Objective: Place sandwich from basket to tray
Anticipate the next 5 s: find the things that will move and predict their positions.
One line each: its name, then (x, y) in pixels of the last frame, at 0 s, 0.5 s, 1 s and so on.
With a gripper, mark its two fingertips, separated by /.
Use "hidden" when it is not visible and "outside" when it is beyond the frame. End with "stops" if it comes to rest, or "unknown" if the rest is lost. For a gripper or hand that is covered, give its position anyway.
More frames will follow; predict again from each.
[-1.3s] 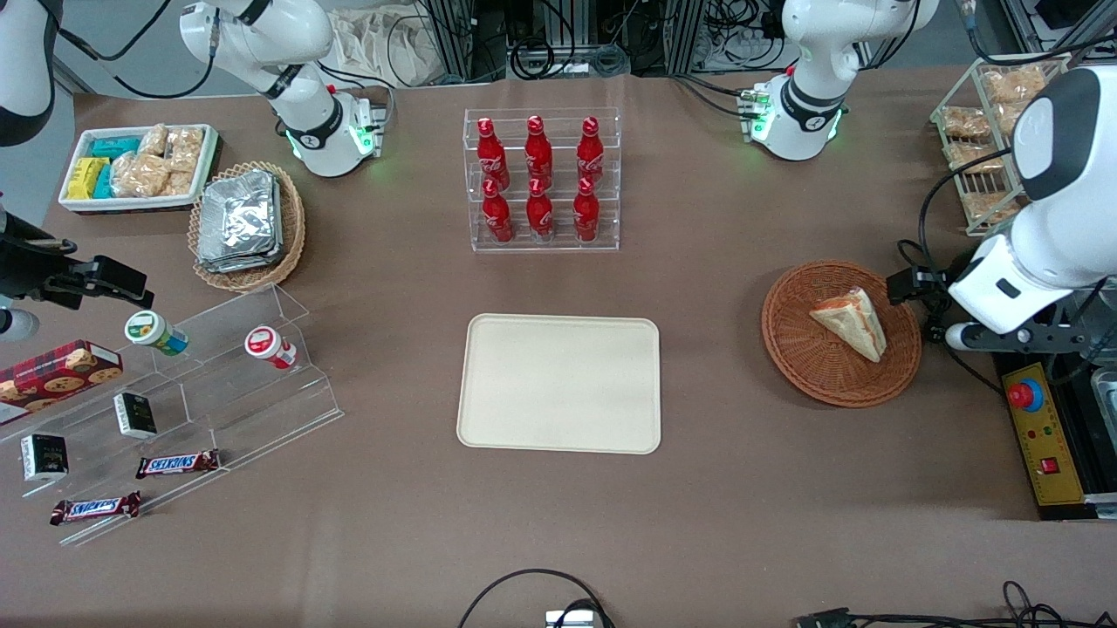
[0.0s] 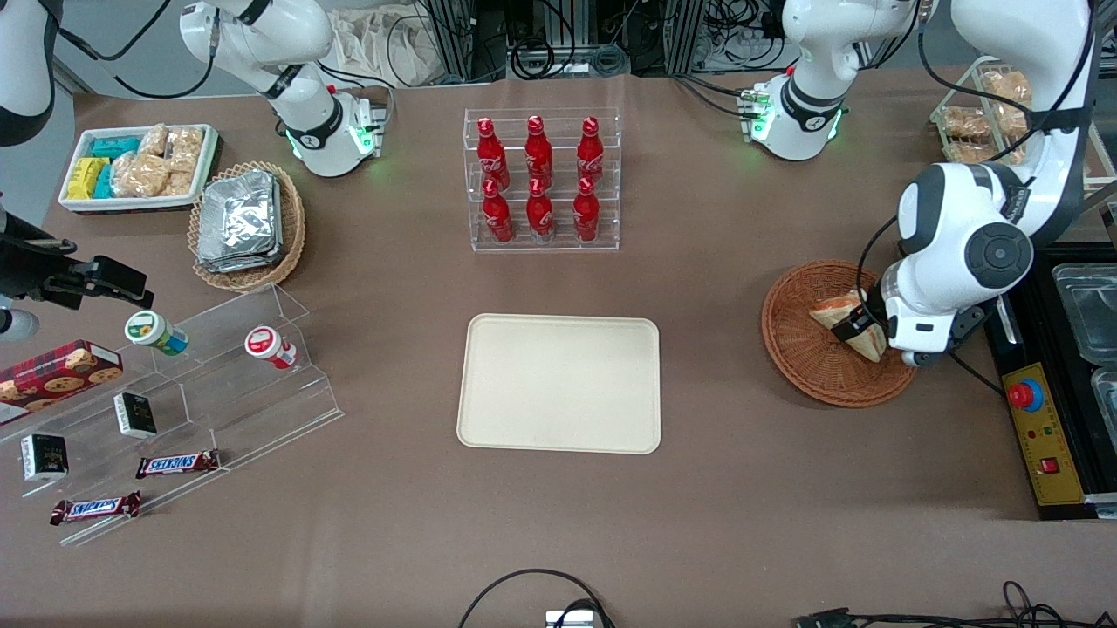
right gripper: (864, 310)/(843, 333) (869, 311)/(849, 335) (873, 312)/(855, 336) (871, 313)/(854, 337) (864, 316)/(849, 337) (866, 314)/(852, 332) (863, 310)/(845, 326) (792, 326)/(789, 337) (690, 351)/(711, 355) (628, 359)/(651, 363) (628, 361)/(653, 363)

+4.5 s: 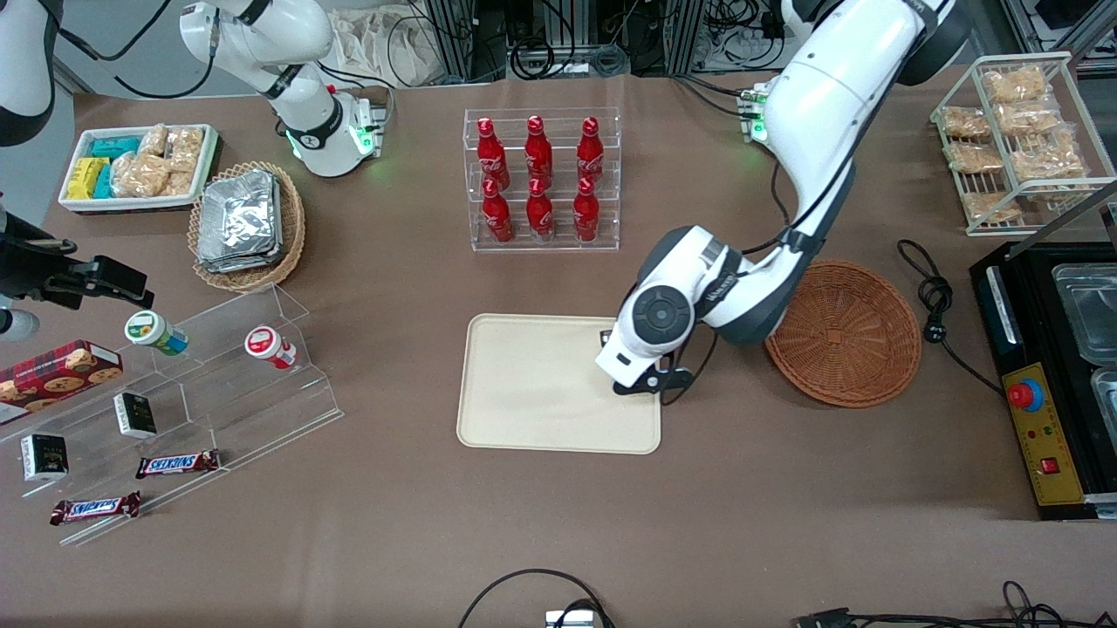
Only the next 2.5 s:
right gripper: (628, 359)/(651, 363) (628, 361)/(653, 363) (627, 361)/(656, 363) (687, 335)/(719, 338) (751, 307)/(785, 312) (796, 288)/(831, 293)

